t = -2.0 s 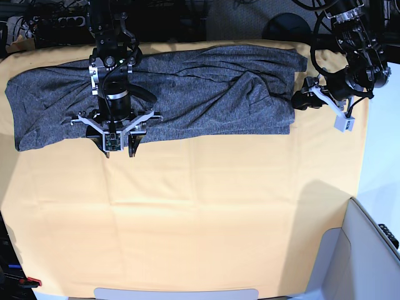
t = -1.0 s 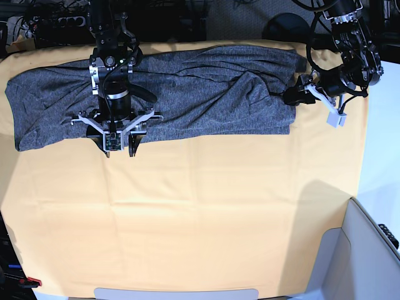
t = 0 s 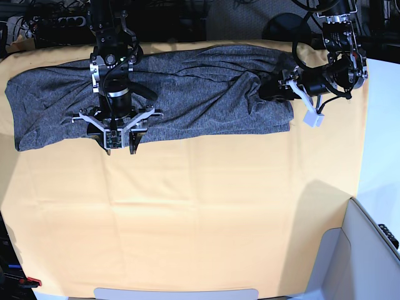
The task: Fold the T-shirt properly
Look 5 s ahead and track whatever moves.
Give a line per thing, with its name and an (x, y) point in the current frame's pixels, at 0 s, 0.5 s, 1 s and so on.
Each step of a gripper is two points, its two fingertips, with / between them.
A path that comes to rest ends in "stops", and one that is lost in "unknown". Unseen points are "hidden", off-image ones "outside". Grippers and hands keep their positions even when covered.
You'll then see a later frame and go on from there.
grey T-shirt: (152, 96) (151, 96) (145, 97) (133, 98) (122, 99) (113, 99) stops
robot's left gripper: (269, 91)/(259, 91) (267, 91)/(260, 90) (260, 104)/(259, 103) (200, 112)/(199, 111) (154, 102)/(153, 102) (143, 117)/(143, 116) (135, 125)/(134, 124) (139, 116)/(129, 109) (208, 126)/(199, 121) (216, 110)/(207, 107) (217, 107)/(208, 103)
robot's right gripper: (136, 145)/(116, 146) (136, 145)/(116, 146) (98, 144)/(80, 141) (39, 123)/(23, 115) (33, 116)/(17, 110) (33, 114)/(18, 107) (38, 111)/(23, 104) (39, 111)/(23, 104) (43, 106)/(27, 100) (55, 114)/(39, 108) (55, 114)/(39, 108)

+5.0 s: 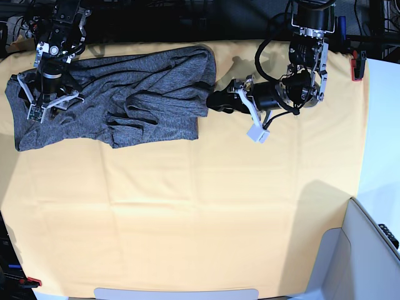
robot's left gripper: (217, 107)/(208, 103) (217, 102)/(208, 99) (217, 99)/(208, 96) (219, 117)/(210, 116) (214, 115)/(205, 113) (202, 109)/(192, 106) (196, 107)/(195, 107) (171, 109)/(171, 108) (131, 84)/(130, 83) (113, 90)/(113, 89) (113, 83)/(106, 70)
robot's right gripper: (55, 114)/(39, 108) (55, 113)/(39, 108) (56, 111)/(40, 106) (56, 109)/(40, 104) (56, 110)/(40, 105) (56, 110)/(40, 105) (56, 110)/(40, 105) (56, 110)/(40, 105) (56, 110)/(40, 105) (58, 107)/(42, 102) (64, 106)/(48, 102)

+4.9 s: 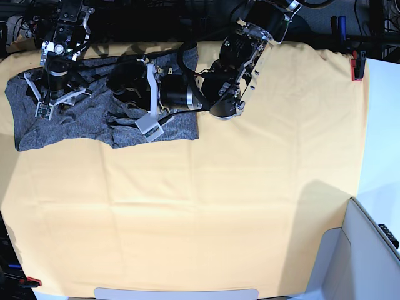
robot's left gripper: (116, 88)/(111, 80) (119, 93)/(111, 81) (153, 97)/(146, 87) (166, 90)/(164, 87) (197, 97)/(194, 94) (232, 143)/(232, 143) (224, 131)/(224, 131) (223, 130)/(223, 130) (223, 127)/(223, 127) (223, 127)/(223, 127) (223, 123)/(223, 123)
robot's right gripper: (63, 108)/(47, 104) (62, 118)/(45, 113) (120, 126)/(120, 126) (138, 128)/(138, 128) (169, 134)/(169, 134) (175, 89)/(174, 89) (154, 99)/(153, 99) (126, 113)/(125, 113) (94, 125)/(94, 125) (152, 111)/(152, 112) (149, 116)/(148, 116)

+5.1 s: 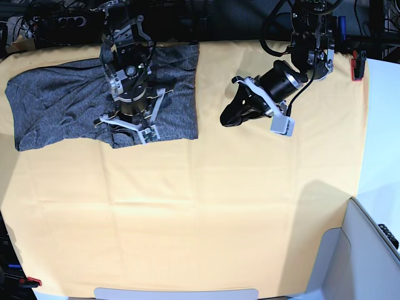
robot's left gripper: (223, 122)/(223, 121) (223, 119)/(223, 119) (223, 119)/(223, 119) (225, 115)/(225, 115) (225, 116)/(225, 116) (225, 116)/(225, 116) (224, 115)/(223, 115) (224, 115)/(224, 115) (230, 120)/(230, 120) (243, 129)/(243, 128) (247, 122)/(247, 122)
robot's right gripper: (138, 122)/(138, 122) (90, 146)/(90, 146) (125, 101)/(125, 101) (140, 95)/(140, 95) (158, 88)/(157, 88) (106, 93)/(105, 93) (103, 109)/(103, 109) (125, 114)/(125, 114) (108, 129)/(107, 129) (100, 138)/(100, 138) (100, 140)/(100, 140)

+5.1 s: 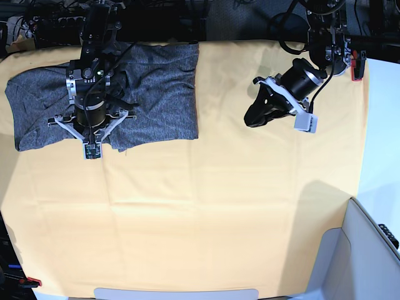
robot's left gripper: (248, 122)/(247, 121) (249, 119)/(245, 118) (249, 119)/(245, 118) (249, 119)/(245, 118) (248, 119)/(245, 117) (248, 119)/(244, 118) (248, 119)/(244, 117) (248, 119)/(244, 118) (248, 119)/(244, 117) (245, 113)/(242, 112) (245, 113)/(242, 111)
robot's right gripper: (100, 140)/(100, 140) (100, 139)/(100, 139) (100, 143)/(100, 143) (100, 143)/(99, 143) (100, 143)/(99, 143) (99, 147)/(99, 147) (58, 163)/(57, 163) (16, 156)/(11, 156) (2, 131)/outside (7, 122)/(2, 119) (2, 118)/outside

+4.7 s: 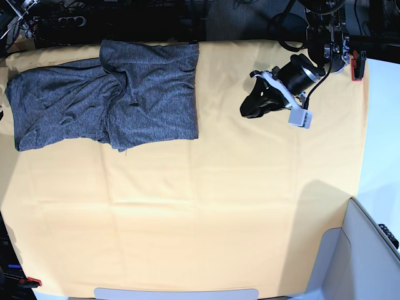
grey T-shirt: (105, 98) (105, 98) (105, 98) (105, 98) (106, 98) (107, 98) (109, 98) (114, 98) (127, 96) (141, 95) (148, 97)
robot's right gripper: (3, 119)/outside (5, 117)/(0, 113) (20, 125)/(13, 122) (27, 123)/(18, 119) (34, 123)/(24, 120) (37, 124)/(28, 121) (35, 122)/(34, 121) (55, 117)/(55, 117) (71, 126)/(70, 126) (138, 132)/(137, 133) (180, 129)/(179, 129)

